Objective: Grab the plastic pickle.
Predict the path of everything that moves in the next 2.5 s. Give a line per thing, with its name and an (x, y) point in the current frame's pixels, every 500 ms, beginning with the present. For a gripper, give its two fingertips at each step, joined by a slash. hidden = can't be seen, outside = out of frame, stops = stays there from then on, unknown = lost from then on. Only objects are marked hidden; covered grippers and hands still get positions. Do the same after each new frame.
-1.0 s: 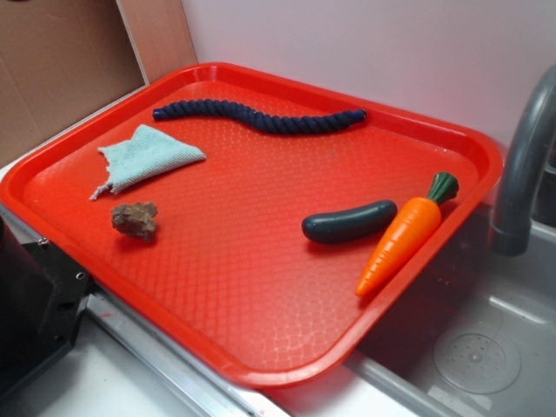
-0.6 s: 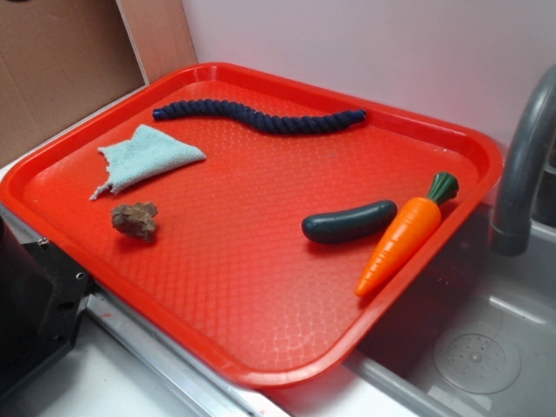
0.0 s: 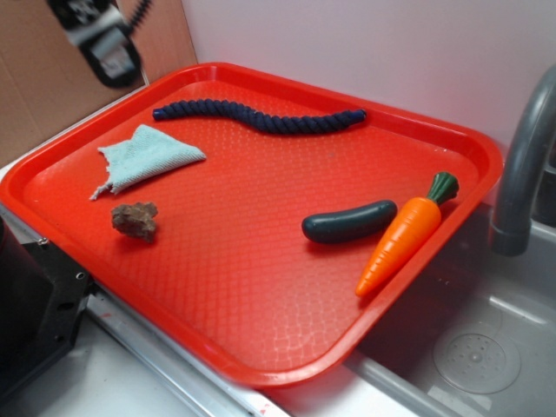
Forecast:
dark green plastic pickle: (349, 222) (349, 222) (349, 222) (351, 221) (347, 214) (327, 206)
robot's right gripper: (111, 42)/(136, 70) (244, 114)/(266, 150) (299, 178)/(319, 228) (315, 200)/(337, 250) (330, 205)/(347, 240) (316, 208)/(328, 238)

